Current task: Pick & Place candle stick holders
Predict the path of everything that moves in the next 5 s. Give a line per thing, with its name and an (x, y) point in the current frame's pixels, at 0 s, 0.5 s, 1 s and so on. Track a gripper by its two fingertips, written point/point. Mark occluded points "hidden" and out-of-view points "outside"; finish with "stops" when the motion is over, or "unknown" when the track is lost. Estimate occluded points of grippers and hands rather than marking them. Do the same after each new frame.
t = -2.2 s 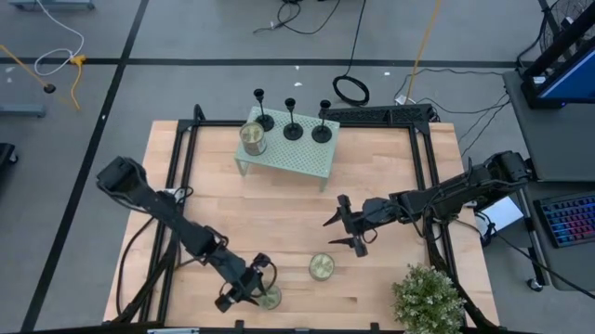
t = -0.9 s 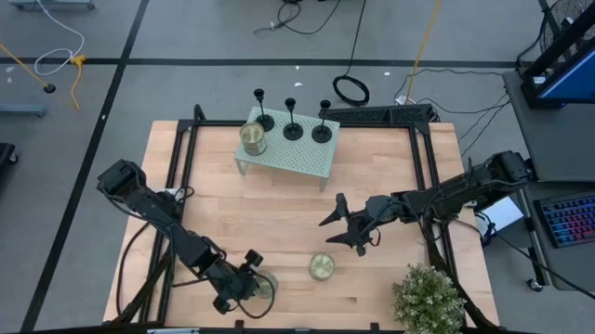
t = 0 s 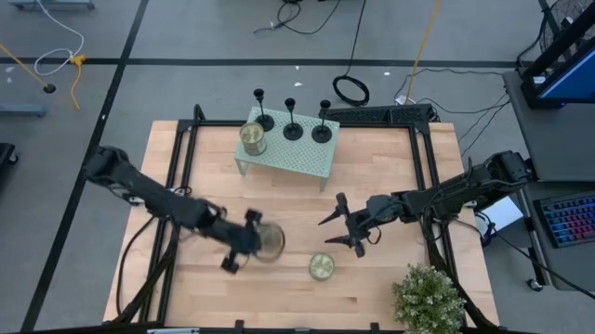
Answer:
green glass candle jar: (269, 241) (275, 170) (284, 152) (289, 149) (288, 146) (282, 143) stops
green glass candle jar: (322, 267) (322, 267) (322, 267) (322, 267) (322, 267) (322, 267) (322, 267) (322, 267) (322, 267) (316, 249) (309, 225)
robot's left gripper: (263, 249)/(262, 249) (275, 174)/(275, 174) (287, 155)/(287, 155) (290, 149)/(290, 150) (289, 143)/(289, 147) (284, 140)/(285, 145) (271, 135)/(272, 140) (256, 137)/(257, 142) stops
robot's right gripper: (324, 241)/(319, 225) (322, 239)/(317, 223) (322, 239)/(317, 223) (322, 239)/(317, 223) (322, 239)/(317, 223) (322, 240)/(317, 223) (320, 257)/(315, 241) (321, 278)/(315, 263) (329, 285)/(322, 271) (330, 281)/(327, 275) (320, 261)/(320, 261)

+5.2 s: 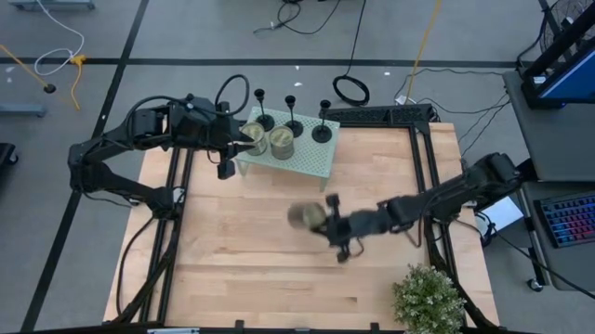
green glass candle jar: (306, 216) (309, 163) (316, 152) stops
robot's left gripper: (253, 140)/(254, 145) (253, 140)/(254, 145) (248, 145)/(249, 150) (248, 145)/(248, 150) (248, 145)/(248, 150) (243, 145)/(244, 151) (235, 156)/(236, 161) (234, 168)/(235, 173) (237, 175)/(238, 179) stops
robot's right gripper: (309, 231)/(309, 230) (312, 164)/(312, 164) (315, 159)/(315, 159) (314, 160)/(314, 157) (310, 159)/(310, 153) (309, 158)/(309, 152) (336, 179)/(336, 175) (360, 185)/(360, 182) (368, 190)/(368, 187) (368, 192)/(368, 189) (367, 196)/(367, 194)

